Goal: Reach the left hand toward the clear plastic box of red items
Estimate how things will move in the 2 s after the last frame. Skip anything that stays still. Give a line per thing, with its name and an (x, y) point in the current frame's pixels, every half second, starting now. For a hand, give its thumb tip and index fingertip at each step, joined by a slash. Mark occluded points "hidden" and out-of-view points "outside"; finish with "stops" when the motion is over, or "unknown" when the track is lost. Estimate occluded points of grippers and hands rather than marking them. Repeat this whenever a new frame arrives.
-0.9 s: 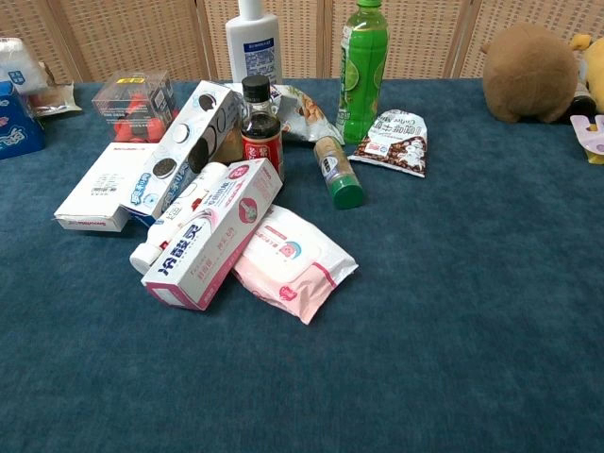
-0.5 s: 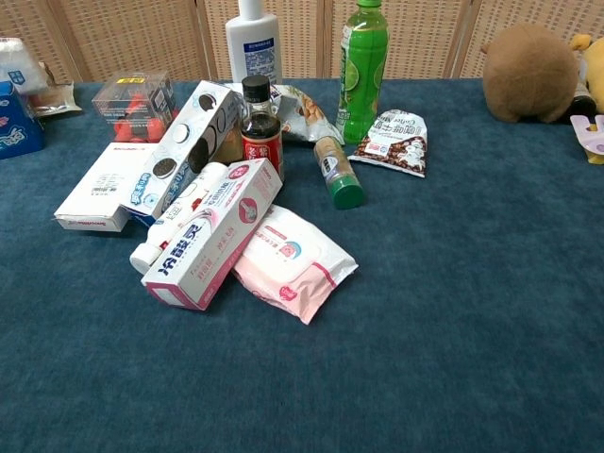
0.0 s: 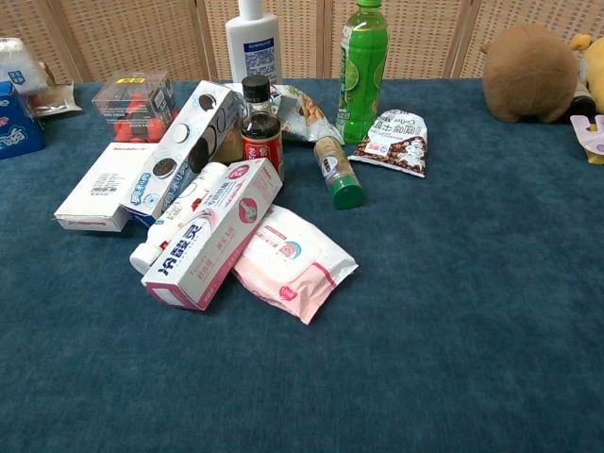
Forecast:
clear plastic box of red items: (136, 108) (136, 108) (136, 107) (136, 103) (130, 91)
left robot hand: outside (27, 99)/(59, 8) (93, 110)/(125, 35) (124, 128)/(155, 62) (116, 106)/(138, 43)

